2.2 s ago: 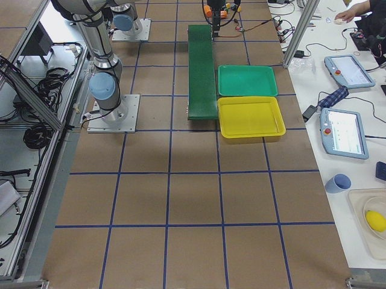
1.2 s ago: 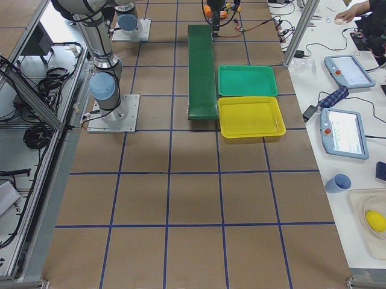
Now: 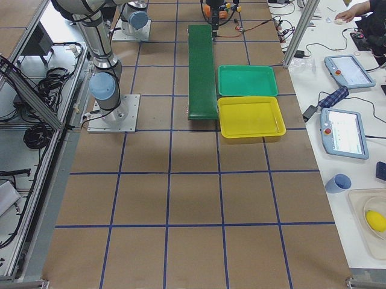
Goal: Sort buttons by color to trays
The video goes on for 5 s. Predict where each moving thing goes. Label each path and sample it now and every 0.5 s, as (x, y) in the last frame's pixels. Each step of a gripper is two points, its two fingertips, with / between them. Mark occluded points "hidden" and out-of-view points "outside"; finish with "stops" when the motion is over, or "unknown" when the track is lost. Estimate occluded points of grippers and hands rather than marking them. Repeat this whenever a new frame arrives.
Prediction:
orange cylinder: (207, 11) (207, 11) (207, 11) (208, 11) (208, 11) (207, 11) (205, 9) (203, 9) (201, 12) (200, 18) (198, 24)
robot's left gripper: (209, 2)/(202, 5) (210, 7)/(201, 9) (209, 11)/(200, 14) (211, 10)/(202, 13) (210, 11)/(201, 14) (210, 13)/(204, 15) (207, 11)/(203, 13) (203, 6)/(202, 9) (203, 13)/(202, 16) (202, 21)/(199, 24) (200, 25)/(194, 26)

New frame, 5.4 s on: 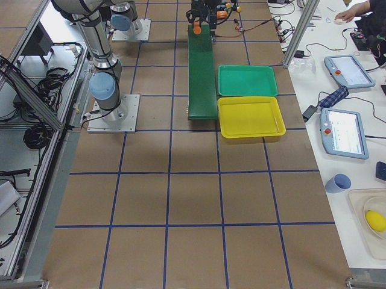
orange cylinder: (197, 28) (198, 30) (200, 33) (200, 35) (200, 37) (200, 39) (200, 41) (200, 42) (201, 45) hidden hidden
robot's left gripper: (200, 28)/(193, 29) (202, 28)/(192, 30) (207, 16)/(195, 21) (210, 2)/(206, 9) outside/(218, 4) outside/(218, 3) outside/(219, 2) (224, 1)/(217, 5) (224, 5)/(218, 8) (223, 5)/(220, 6) (219, 0)/(217, 2)
robot's right gripper: (211, 23)/(212, 35) (211, 23)/(212, 35) (211, 23)/(212, 35) (211, 23)/(211, 35) (207, 24)/(208, 36) (206, 25)/(207, 37) (204, 27)/(207, 39) (201, 31)/(210, 42) (199, 42)/(212, 52) (193, 62)/(207, 73) (192, 81)/(208, 90)

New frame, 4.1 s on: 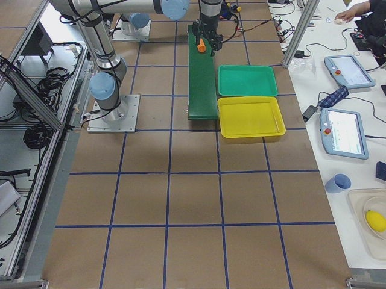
yellow push button: hidden hidden hidden hidden (204, 19) (197, 26) hidden hidden hidden hidden hidden
robot's left gripper: (224, 5)/(218, 8) (223, 3)/(220, 5) (217, 2)/(215, 4) (209, 11)/(207, 13) (201, 19)/(196, 20) (197, 26)/(191, 27) (199, 29)/(194, 29) (201, 31)/(195, 31) (206, 25)/(193, 27) (215, 10)/(204, 14) outside
robot's right gripper: (198, 46)/(212, 56) (192, 67)/(206, 79) (192, 85)/(209, 92) (188, 93)/(205, 97) (190, 91)/(207, 94) stops

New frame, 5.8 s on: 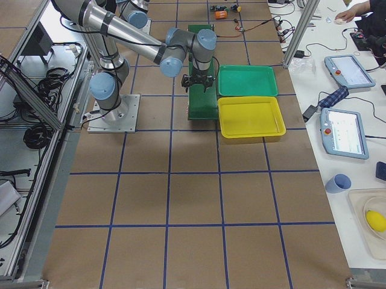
orange cylinder: hidden hidden (203, 75) (203, 76) (202, 79) (202, 81) (202, 84) (202, 86) (202, 88) (202, 90) (202, 92)
yellow push button: (236, 8) (236, 8) (236, 8) (236, 8) hidden hidden hidden (207, 19) (202, 24) hidden hidden
robot's left gripper: outside/(226, 3) (236, 3)/(235, 8) (236, 7)/(234, 12) (235, 9)/(233, 13) (233, 8)/(232, 11) outside (212, 2)/(208, 3) (208, 18)/(203, 20) (203, 26)/(198, 27) (202, 33)/(197, 34) (206, 27)/(195, 31)
robot's right gripper: (187, 91)/(203, 92) (192, 88)/(209, 87) (192, 85)/(208, 83) (193, 85)/(209, 83) (193, 91)/(209, 89) stops

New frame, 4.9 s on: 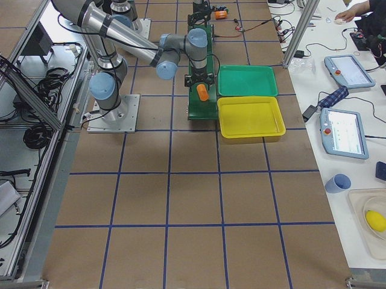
orange cylinder: (202, 92) (203, 95) (203, 97) (203, 100) (203, 104) (203, 106) (203, 109) (204, 114) (211, 130) (214, 138) (214, 138)
yellow push button: hidden hidden hidden hidden hidden hidden (200, 78) (200, 80) (201, 83) (201, 85) (201, 88)
green push button: (222, 8) (222, 8) (222, 8) (222, 8) (222, 8) (222, 8) (222, 8) hidden hidden (207, 20) hidden
robot's left gripper: (205, 29)/(194, 32) (216, 9)/(205, 12) outside (233, 5)/(223, 7) (230, 9)/(221, 11) (228, 12)/(220, 13) (227, 10)/(223, 11) (225, 3)/(221, 3) (213, 15)/(209, 15) (205, 30)/(200, 30) (203, 34)/(196, 34)

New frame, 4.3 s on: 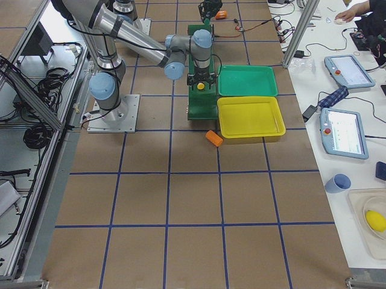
orange cylinder: (221, 14) (221, 14) (221, 14) (221, 14) (221, 14) (221, 14) (221, 14) (220, 14) (217, 13) (212, 12) hidden
yellow push button: (201, 84) (201, 87) (201, 89) (201, 91) (201, 93) (207, 95) (226, 96) (235, 99) (233, 101) stops
green push button: (207, 20) hidden hidden hidden hidden hidden hidden (200, 42) (200, 43) hidden hidden
robot's left gripper: (208, 24)/(203, 23) (204, 32)/(199, 32) (207, 31)/(195, 31) (216, 16)/(204, 17) (218, 8)/(209, 10) outside/(214, 4) (220, 6)/(221, 12) (221, 13)/(223, 19) (220, 15)/(221, 18) (216, 18)/(214, 21) (208, 21)/(203, 23)
robot's right gripper: (193, 89)/(209, 89) (192, 89)/(208, 89) (192, 89)/(207, 88) (195, 90)/(205, 89) (196, 90)/(204, 89) (199, 89)/(206, 88) (222, 87)/(229, 85) (232, 97)/(240, 96) (227, 96)/(241, 95) (214, 83)/(231, 83) (199, 80)/(216, 81)

